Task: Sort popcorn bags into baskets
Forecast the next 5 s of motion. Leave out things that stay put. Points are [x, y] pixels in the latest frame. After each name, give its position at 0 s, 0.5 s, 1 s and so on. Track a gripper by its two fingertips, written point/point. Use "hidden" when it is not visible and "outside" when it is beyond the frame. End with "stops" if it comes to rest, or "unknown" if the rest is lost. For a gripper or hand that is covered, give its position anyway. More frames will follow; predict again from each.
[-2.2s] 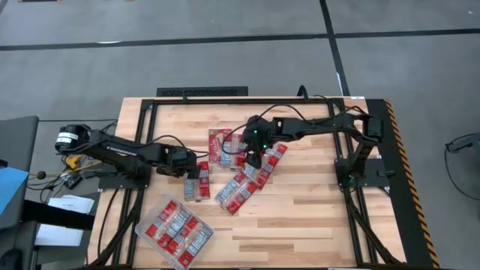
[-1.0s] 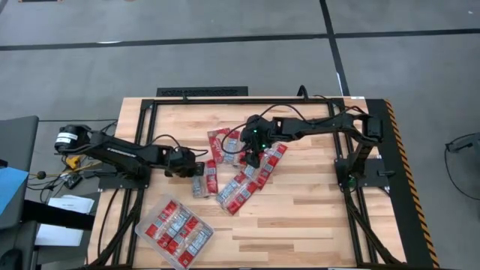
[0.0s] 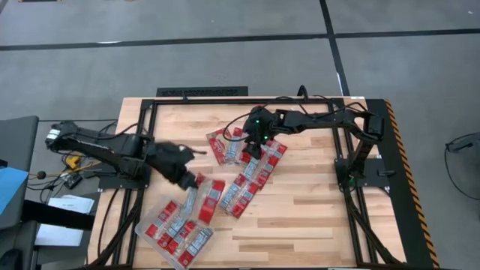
red and clear popcorn bag: [203, 199] [184, 227] [183, 235] [186, 240] [188, 244] stops
robot's left gripper: [198, 188]/[198, 188] [179, 216]/[179, 216] [180, 228]/[180, 228] [185, 230]/[185, 230] [189, 230]/[190, 231] [186, 231]/[190, 237] [186, 189]/[192, 191] [194, 146]/[203, 147] [207, 143]/[218, 140] [220, 148]/[227, 145] [225, 148]/[225, 148]
robot's right gripper: [242, 152]/[245, 142] [242, 152]/[245, 142] [242, 152]/[245, 142] [242, 152]/[245, 142] [242, 152]/[245, 142] [242, 152]/[245, 142] [240, 141]/[244, 132] [243, 138]/[249, 130] stops

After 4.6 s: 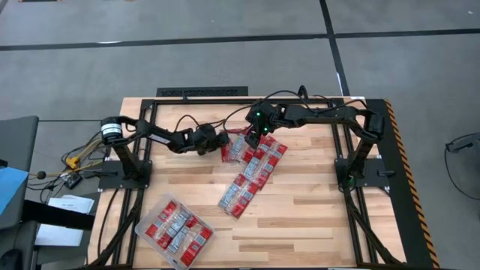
red popcorn bag with popcorn picture: [232, 146] [230, 149] [220, 157] [199, 178] [181, 204] [166, 222] [161, 223] [162, 222] [164, 222] stops
robot's left gripper: [221, 149]/[226, 147] [225, 148]/[225, 148] [216, 145]/[216, 145] [191, 171]/[191, 171] [177, 201]/[177, 201] [164, 215]/[164, 215] [159, 215]/[159, 215] [160, 214]/[160, 214] [161, 214]/[164, 217] [166, 208]/[172, 210] [190, 152]/[196, 152]
robot's right gripper: [244, 139]/[250, 130] [247, 133]/[253, 125] [252, 121]/[259, 113] [252, 121]/[258, 113] [252, 121]/[259, 113] [252, 121]/[259, 113] [252, 120]/[259, 113] [252, 120]/[259, 113] [253, 121]/[259, 113] [253, 121]/[260, 113] [263, 135]/[271, 128]

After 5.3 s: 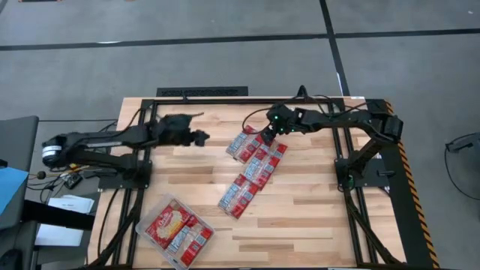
red and clear popcorn bag: [247, 144] [247, 144] [246, 145] [242, 148] [235, 156] [216, 171] [196, 209] [188, 234] [187, 243] stops
robot's left gripper: [203, 135]/[209, 136] [224, 137]/[229, 138] [234, 143]/[239, 144] [236, 148]/[240, 148] [238, 150]/[238, 150] [212, 166]/[212, 166] [194, 215]/[194, 215] [187, 241]/[187, 241] [188, 236]/[189, 236] [184, 237]/[191, 240] [177, 234]/[184, 236]
robot's right gripper: [262, 132]/[271, 125] [256, 139]/[264, 132] [253, 144]/[260, 136] [247, 148]/[253, 139] [249, 137]/[255, 127] [263, 121]/[270, 112] [259, 128]/[266, 118] stops

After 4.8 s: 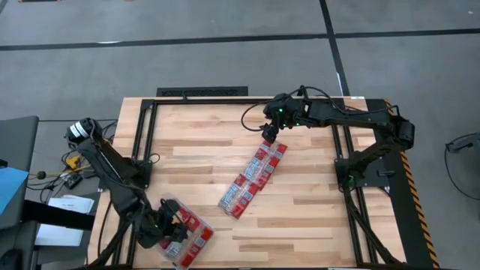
red and clear popcorn bag: [260, 170] [260, 170] [260, 170] [260, 170] [258, 170] [257, 170] [256, 169] [254, 167] [253, 165] [252, 162] [215, 174]
red and clear popcorn bag: [269, 155] [269, 155] [269, 155] [269, 155] [268, 155] [266, 154] [265, 154] [263, 153] [260, 152] stops
red and clear popcorn bag: [239, 197] [239, 197] [239, 197] [238, 197] [237, 197] [236, 198] [235, 198] [234, 200] [232, 204] [231, 207] [230, 208]
robot's left gripper: [180, 235]/[187, 238] [188, 194]/[195, 194] [214, 141]/[220, 144] [244, 153]/[249, 154] [250, 164]/[255, 166] [247, 166]/[252, 167] [239, 167]/[244, 170] [242, 169]/[247, 171] [246, 175]/[246, 175] [245, 165]/[245, 165] [207, 174]/[207, 174]
robot's right gripper: [259, 128]/[265, 118] [263, 140]/[269, 131] [272, 161]/[279, 152] [275, 166]/[281, 156] [271, 170]/[278, 160] [268, 171]/[274, 161] [267, 170]/[273, 161] [263, 170]/[269, 160] [263, 167]/[270, 158] [264, 158]/[271, 149] [264, 152]/[270, 143]

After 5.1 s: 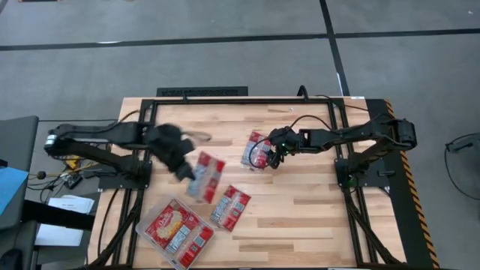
red and clear popcorn bag: [205, 177] [191, 191] [176, 204] [161, 218] [162, 220] stops
robot's left gripper: [196, 179]/[196, 179] [164, 201]/[164, 201] [154, 217]/[154, 217] [154, 223]/[154, 223] [156, 221]/[156, 221] [155, 221]/[155, 221] [155, 222]/[157, 226] [173, 197]/[177, 197] [203, 153]/[207, 153] [237, 144]/[240, 144] [250, 146]/[254, 147]

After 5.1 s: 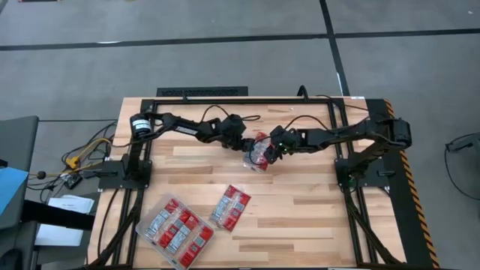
red and clear popcorn bag: [260, 152] [255, 151] [243, 160] [219, 177] [189, 197] [158, 218] [160, 218] [163, 220] stops
robot's left gripper: [249, 148]/[254, 149] [251, 154]/[255, 154] [251, 153]/[251, 153] [207, 174]/[207, 174] [170, 202]/[170, 203] [158, 219]/[159, 219] [161, 223]/[161, 223] [164, 224]/[164, 224] [160, 221]/[164, 226] [159, 208]/[164, 212] [195, 179]/[200, 181]
robot's right gripper: [266, 149]/[274, 142] [258, 159]/[265, 152] [263, 155]/[270, 147] [270, 146]/[277, 137] [267, 150]/[274, 141] [266, 151]/[272, 142] [266, 151]/[273, 142] [266, 151]/[273, 142] [266, 151]/[273, 142] [266, 152]/[272, 143] [263, 162]/[268, 152]

